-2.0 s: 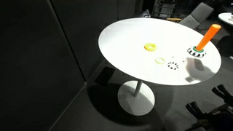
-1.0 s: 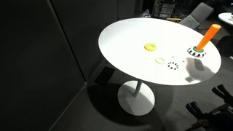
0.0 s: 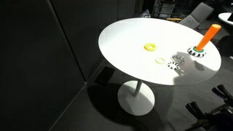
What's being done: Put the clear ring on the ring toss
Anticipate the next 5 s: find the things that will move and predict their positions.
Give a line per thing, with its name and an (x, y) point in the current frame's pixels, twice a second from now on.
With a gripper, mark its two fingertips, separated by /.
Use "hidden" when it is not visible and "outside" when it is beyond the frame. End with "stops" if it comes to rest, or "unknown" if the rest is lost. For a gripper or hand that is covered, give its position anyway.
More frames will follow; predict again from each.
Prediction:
gripper: outside/(232, 21) (224, 24)/(212, 28) (222, 24)/(210, 28) (211, 29)/(200, 33) (199, 37)/(189, 41) (195, 44)/(185, 48) (192, 52)/(182, 56) (189, 54)/(179, 58) (185, 54)/(176, 58) (183, 54)/(173, 58) (181, 55)/(172, 59)

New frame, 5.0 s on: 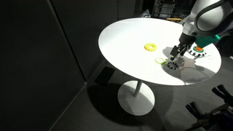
clear ring: (178, 60) (177, 60) (181, 54) (188, 44) (198, 35) (207, 27) (216, 21) (222, 21) (221, 24) (221, 26) (217, 32)
gripper: (181, 55)/(172, 59) (180, 55)/(172, 59) (183, 50)/(174, 53) (191, 41)/(182, 45) (200, 32)/(189, 35) (210, 23)/(198, 26) (220, 18)/(207, 20) (227, 18)/(213, 20) (227, 21)/(213, 23) (225, 24)/(211, 26) (224, 27)/(211, 29)

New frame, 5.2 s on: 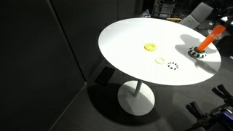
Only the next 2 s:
clear ring: (215, 35) (200, 48) stops
gripper: (225, 27)/(211, 29) (227, 26)/(212, 28) (227, 21)/(212, 23) (225, 18)/(210, 20) (229, 16)/(215, 18)

